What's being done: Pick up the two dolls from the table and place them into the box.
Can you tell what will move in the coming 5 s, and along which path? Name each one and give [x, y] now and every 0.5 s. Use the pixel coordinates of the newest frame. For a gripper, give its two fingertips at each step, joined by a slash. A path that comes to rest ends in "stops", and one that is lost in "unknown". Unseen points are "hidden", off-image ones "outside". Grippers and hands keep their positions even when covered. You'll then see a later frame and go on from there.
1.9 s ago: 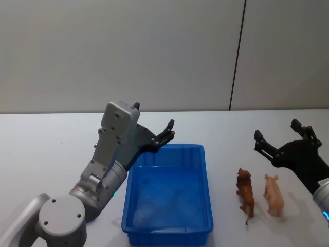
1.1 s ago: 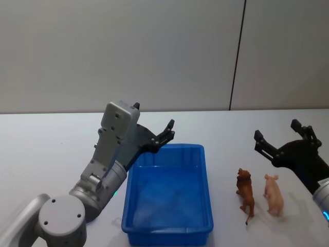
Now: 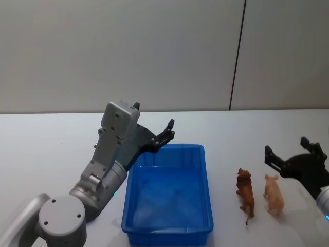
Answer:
pink toy pig: [273, 195] [273, 195] [273, 195] [273, 195] [273, 192] [273, 182] [273, 173] [263, 166] [233, 164] [203, 162] [180, 186]
robot's right gripper: [267, 150]/[300, 142] [268, 170]/[301, 162] [265, 184]/[298, 177] [261, 191]/[293, 184] [260, 195]/[287, 189] [267, 197]/[279, 194] [269, 187]/[281, 184] [260, 167]/[272, 163] [232, 160]/[243, 155] [197, 167]/[207, 160] [175, 175]/[191, 163]

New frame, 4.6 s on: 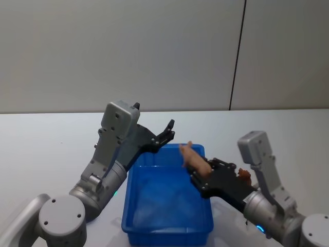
pink toy pig: [195, 162] [174, 195] [161, 215] stops
brown toy lion: [245, 192] [245, 192] [245, 192] [245, 192] [245, 192] [245, 192] [245, 192] [243, 184] [240, 173] [227, 159] [198, 162]
robot's right gripper: [189, 169]/[199, 162] [173, 177]/[192, 162] [183, 175]/[210, 157] [211, 172]/[240, 157] [228, 179]/[259, 167] [230, 191]/[260, 181] [230, 199]/[254, 191] [239, 199]/[248, 196] [240, 189]/[249, 185] [227, 170]/[236, 165] [199, 169]/[208, 164]

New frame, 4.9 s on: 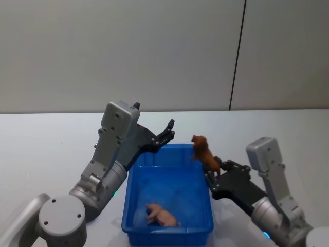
brown toy lion: [205, 155] [168, 191] [166, 189] stops
robot's left gripper: [138, 104]/[171, 121] [138, 104]/[171, 121] [138, 104]/[171, 121] [138, 104]/[171, 121] [138, 104]/[171, 121] [129, 111]/[161, 126] [108, 129]/[140, 140] [89, 148]/[121, 157] [78, 165]/[110, 173] [73, 182]/[104, 189] [75, 192]/[103, 198]
robot's right gripper: [205, 168]/[213, 163] [182, 175]/[195, 166] [179, 176]/[206, 160] [199, 170]/[228, 155] [217, 168]/[248, 155] [222, 168]/[254, 156] stops

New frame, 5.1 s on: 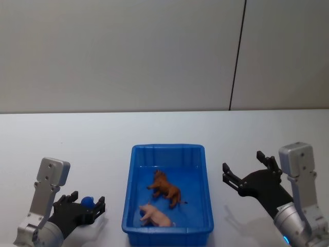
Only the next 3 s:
small blue toy figure: [86, 210] [87, 209] [87, 203] [104, 176] [131, 161] [168, 194] [191, 220]
robot's left gripper: [76, 192]/[102, 198] [83, 196]/[95, 199] [86, 191]/[94, 193] [105, 164]/[111, 166] [134, 148]/[138, 151] [154, 145]/[167, 155] [155, 142]/[180, 162]

